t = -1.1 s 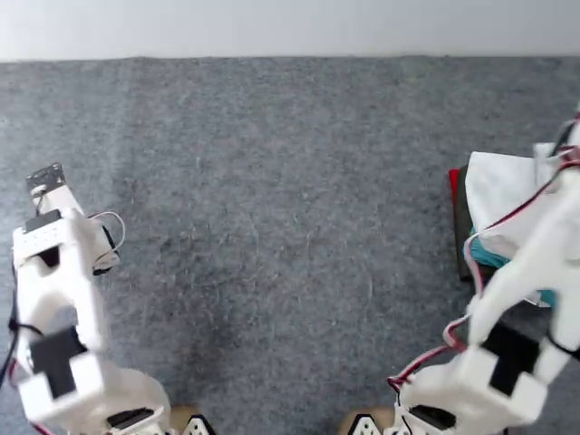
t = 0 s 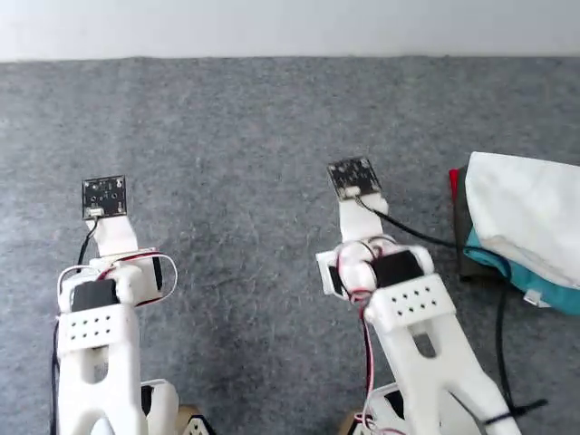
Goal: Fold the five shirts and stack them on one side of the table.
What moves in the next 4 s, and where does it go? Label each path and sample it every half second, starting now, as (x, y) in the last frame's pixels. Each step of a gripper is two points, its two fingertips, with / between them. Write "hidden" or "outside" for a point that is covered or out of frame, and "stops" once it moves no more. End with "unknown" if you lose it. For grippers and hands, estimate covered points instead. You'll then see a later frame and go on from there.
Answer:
left gripper: (133, 275)/(123, 276) (154, 264)/(144, 265) (156, 263)/(146, 264) (158, 282)/(148, 282) (159, 294)/(150, 294) stops
right gripper: (353, 262)/(363, 259) (362, 287)/(372, 285) (364, 298)/(374, 297) (363, 285)/(373, 283) stops

